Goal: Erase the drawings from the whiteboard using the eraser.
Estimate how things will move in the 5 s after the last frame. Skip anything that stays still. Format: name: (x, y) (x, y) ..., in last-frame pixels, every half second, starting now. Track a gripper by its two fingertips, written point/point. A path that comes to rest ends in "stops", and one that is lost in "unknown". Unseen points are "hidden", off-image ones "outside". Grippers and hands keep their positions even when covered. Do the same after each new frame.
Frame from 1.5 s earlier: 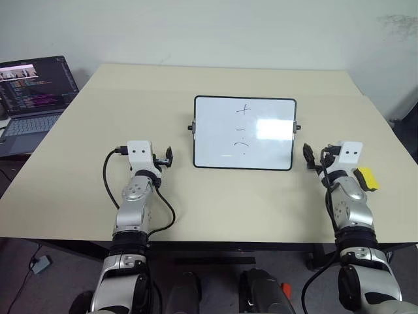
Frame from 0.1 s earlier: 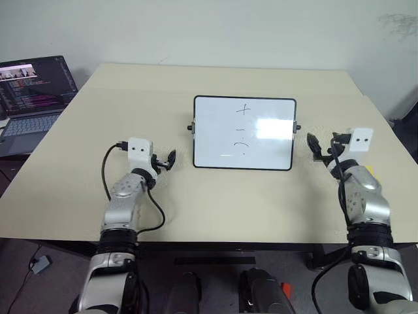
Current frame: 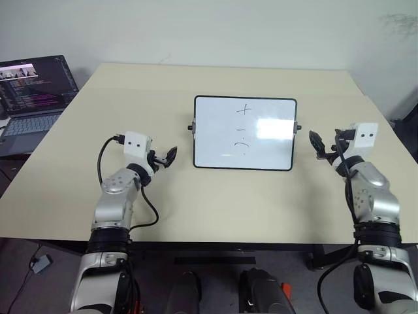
yellow and black eraser: hidden hidden (366, 179) (366, 179) (366, 179) (368, 178) (364, 173) (346, 156) (297, 120) (270, 118) (240, 102)
left gripper: (140, 141)/(177, 147) (196, 145)/(218, 160) (251, 148)/(260, 174) (256, 149)/(265, 176) (253, 150)/(263, 176) (252, 152)/(261, 178) (250, 152)/(259, 177) (241, 149)/(252, 173) (208, 137)/(221, 158) (176, 129)/(195, 148) (185, 116)/(207, 135)
right gripper: (310, 131)/(347, 130) (339, 147)/(372, 138) (367, 163)/(396, 146) (359, 169)/(386, 152) (355, 171)/(381, 155) (357, 171)/(376, 158) (354, 167)/(366, 161) (336, 149)/(348, 145) (288, 115)/(300, 109) (259, 114)/(274, 109) (232, 105)/(244, 97)

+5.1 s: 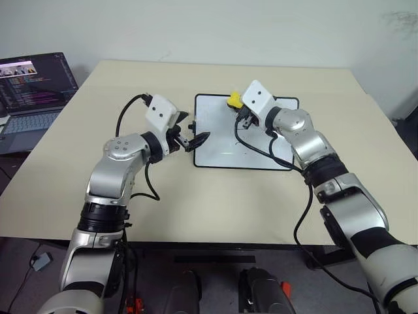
yellow and black eraser: (238, 103) (249, 106) (261, 107) (249, 110) (238, 113) (240, 110) (246, 106) (245, 107) (234, 111) (249, 116) (270, 146)
left gripper: (189, 114)/(210, 133) (193, 113)/(214, 132) (195, 112)/(217, 132) (196, 113)/(217, 132) (196, 113)/(217, 132) (198, 114)/(219, 133) (201, 115)/(222, 134) (204, 115)/(224, 135) (203, 116)/(223, 136) (199, 121)/(218, 141) (188, 136)/(204, 158)
right gripper: (229, 107)/(242, 98) (241, 110)/(252, 100) (253, 111)/(264, 101) (242, 114)/(253, 104) (231, 116)/(242, 107) (233, 113)/(244, 104) (239, 110)/(250, 100) (238, 110)/(249, 100) (227, 114)/(238, 105) (240, 120)/(251, 110) (262, 151)/(271, 139)

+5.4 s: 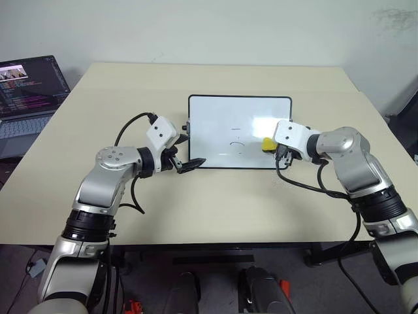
yellow and black eraser: (274, 147) (274, 145) (273, 125) (272, 133) (271, 150) (270, 144) (251, 132) (239, 130) (246, 130) (264, 130) (253, 131)
left gripper: (189, 137)/(206, 160) (188, 136)/(204, 159) (187, 136)/(202, 159) (182, 134)/(199, 158) (183, 138)/(199, 161) (182, 139)/(197, 162) (185, 137)/(200, 160) (186, 137)/(201, 160) (187, 137)/(203, 160) stops
right gripper: (265, 151)/(274, 140) (265, 150)/(274, 139) (263, 129)/(274, 117) (263, 136)/(273, 124) (262, 154)/(272, 141) (261, 148)/(270, 136) (245, 137)/(252, 125) (233, 135)/(241, 123) (240, 134)/(248, 123) (257, 134)/(265, 123) (246, 136)/(254, 124)

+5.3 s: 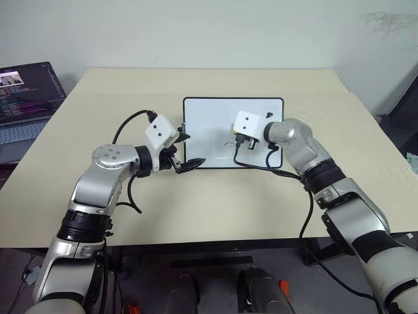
yellow and black eraser: (243, 132) (231, 132) (257, 123) (289, 134) (299, 149) (292, 149) (286, 146) (282, 142) (279, 139) (267, 139) (255, 139)
left gripper: (191, 137)/(206, 159) (190, 137)/(206, 160) (190, 137)/(205, 160) (188, 140)/(203, 162) (186, 145)/(200, 168) (186, 148)/(199, 170) (186, 146)/(200, 168) (187, 142)/(201, 165) (187, 137)/(202, 160) stops
right gripper: (237, 137)/(244, 125) (223, 137)/(231, 125) (248, 126)/(258, 115) (279, 137)/(291, 127) (290, 152)/(302, 142) (283, 153)/(294, 141) (277, 149)/(287, 138) (272, 145)/(283, 134) (270, 143)/(280, 132) (259, 143)/(268, 132) (249, 144)/(255, 132)

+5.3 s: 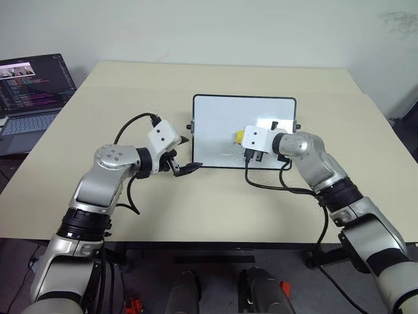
yellow and black eraser: (247, 139) (246, 134) (249, 160) hidden (250, 158) hidden (254, 156) hidden hidden hidden hidden
right gripper: (242, 145)/(246, 132) (240, 140)/(246, 127) (246, 161)/(248, 148) (249, 144)/(252, 132) (247, 161)/(249, 148) (250, 145)/(254, 133) (250, 154)/(252, 142) (249, 150)/(251, 138) (244, 146)/(248, 133) (239, 152)/(242, 139) (242, 148)/(245, 135)

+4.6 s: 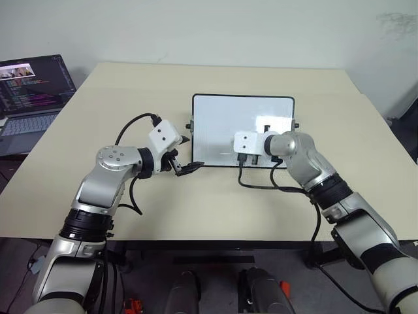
yellow and black eraser: hidden hidden hidden hidden hidden hidden hidden (252, 155) hidden (304, 95) (348, 134)
left gripper: (190, 139)/(204, 163) (190, 139)/(204, 163) (190, 139)/(204, 163) (190, 139)/(204, 163) (190, 138)/(204, 162) (190, 137)/(204, 161) (190, 137)/(204, 160) (190, 136)/(205, 159) (191, 136)/(205, 159) (198, 139)/(211, 163) (219, 146)/(229, 172)
right gripper: (238, 153)/(241, 140) (243, 147)/(246, 134) (241, 156)/(243, 142) (242, 145)/(246, 133) (245, 158)/(246, 145) (246, 161)/(247, 148) (246, 160)/(248, 147) (247, 156)/(249, 143) (254, 130)/(261, 118) (292, 97)/(309, 88) (335, 133)/(351, 126)

